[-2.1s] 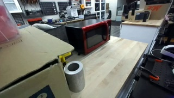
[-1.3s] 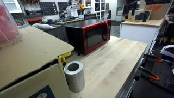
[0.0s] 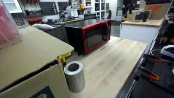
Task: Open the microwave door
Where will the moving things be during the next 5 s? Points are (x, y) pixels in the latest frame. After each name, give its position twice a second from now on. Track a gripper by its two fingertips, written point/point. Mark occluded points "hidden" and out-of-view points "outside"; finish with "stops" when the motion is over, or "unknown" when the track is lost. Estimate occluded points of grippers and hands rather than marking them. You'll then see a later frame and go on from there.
gripper: (130, 14)/(126, 17) (130, 14)/(126, 18) (130, 14)/(126, 18) (129, 15)/(125, 19) (121, 20)/(117, 24) (113, 24)/(110, 28) (109, 26)/(106, 29) (108, 28)/(106, 30) (107, 28)/(106, 30) (107, 28)/(106, 29) (110, 29)/(109, 30)

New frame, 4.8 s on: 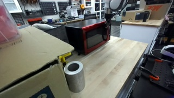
red microwave door: (96, 36) (98, 37) (99, 38) (99, 38) (99, 38) (99, 38) (98, 38) (99, 38) (99, 38) (99, 38) (100, 38)
gripper: (108, 28)/(107, 29) (113, 29)/(112, 31) (121, 31)/(120, 34) (126, 20)/(126, 25) (121, 15)/(123, 18) (112, 19)/(115, 22) (110, 21)/(113, 23) (113, 23)/(116, 24) (114, 23)/(117, 23) (111, 24)/(115, 24) (109, 25)/(114, 26)

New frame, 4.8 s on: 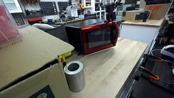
red microwave door: (100, 38) (101, 39) (103, 39) (104, 40) (105, 41) (106, 43) (106, 44) (106, 45) (106, 46) (105, 47) (105, 48)
gripper: (109, 25)/(113, 25) (111, 25)/(116, 26) (114, 26)/(120, 26) (115, 28)/(122, 28) (115, 28)/(123, 28) (113, 29)/(122, 30) (115, 32)/(124, 33) (115, 32)/(125, 33) (114, 33)/(124, 34) (111, 32)/(117, 35) (111, 32)/(113, 36)

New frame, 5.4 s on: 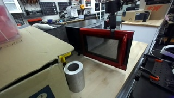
red microwave door: (105, 48) (105, 48) (103, 49) (101, 50) (100, 50) (102, 47) (104, 43) (102, 40) (100, 38) (100, 38) (99, 38)
gripper: (111, 31)/(113, 35) (111, 32)/(113, 36) (108, 33)/(107, 38) (105, 34)/(103, 40) (103, 34)/(101, 39) (100, 26)/(97, 30) (101, 14)/(98, 15) (108, 13)/(106, 15) (113, 21)/(111, 23) (114, 24)/(113, 27) (114, 21)/(113, 24)

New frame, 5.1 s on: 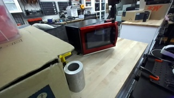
red microwave door: (99, 38) (99, 38) (99, 38) (99, 38) (99, 38) (99, 38) (99, 38) (99, 38) (100, 38) (102, 39) (103, 41)
gripper: (114, 20)/(113, 23) (115, 14)/(113, 17) (116, 14)/(112, 18) (116, 15)/(112, 19) (117, 16)/(112, 19) (114, 18)/(108, 20) (112, 20)/(105, 23) (110, 25)/(103, 27) (108, 27)/(101, 29) (110, 28)/(102, 30) (109, 28)/(99, 30)

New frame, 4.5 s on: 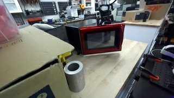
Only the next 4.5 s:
red microwave door: (102, 39) (103, 41) (104, 43) (102, 47) (101, 49) stops
gripper: (110, 27)/(102, 30) (109, 28)/(100, 30) (108, 30)/(98, 32) (109, 31)/(97, 33) (112, 32)/(100, 35) (118, 29)/(107, 33) (124, 24)/(114, 29) (124, 17)/(118, 21) (124, 7)/(118, 11) (122, 1)/(117, 3)

